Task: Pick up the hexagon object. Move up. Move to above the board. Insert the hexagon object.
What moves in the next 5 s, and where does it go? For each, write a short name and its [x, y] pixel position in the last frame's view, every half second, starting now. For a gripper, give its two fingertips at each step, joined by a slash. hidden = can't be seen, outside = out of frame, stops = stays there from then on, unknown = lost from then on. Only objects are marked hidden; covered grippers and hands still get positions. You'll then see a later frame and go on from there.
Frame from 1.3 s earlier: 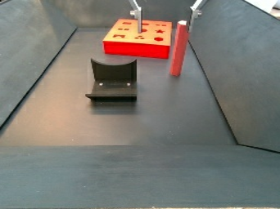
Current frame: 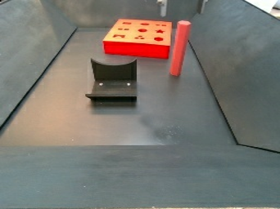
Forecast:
red hexagonal peg: [180, 48] [180, 48] [180, 48] [179, 47] [181, 45] [181, 35] [180, 24] [180, 14] [181, 0] [177, 0] hidden
gripper: [166, 15]/[198, 13] [166, 25]/[196, 21] [165, 37]/[193, 33] [173, 36]/[185, 34] [175, 34]/[187, 32] [174, 32]/[187, 31] [177, 15]/[190, 14] outside outside outside outside

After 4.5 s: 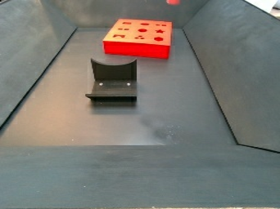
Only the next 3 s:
red hexagonal peg: [177, 0] hidden hidden [160, 0] [158, 4] [159, 12] [162, 16]
gripper: outside outside outside outside outside outside [158, 1]/[170, 2]

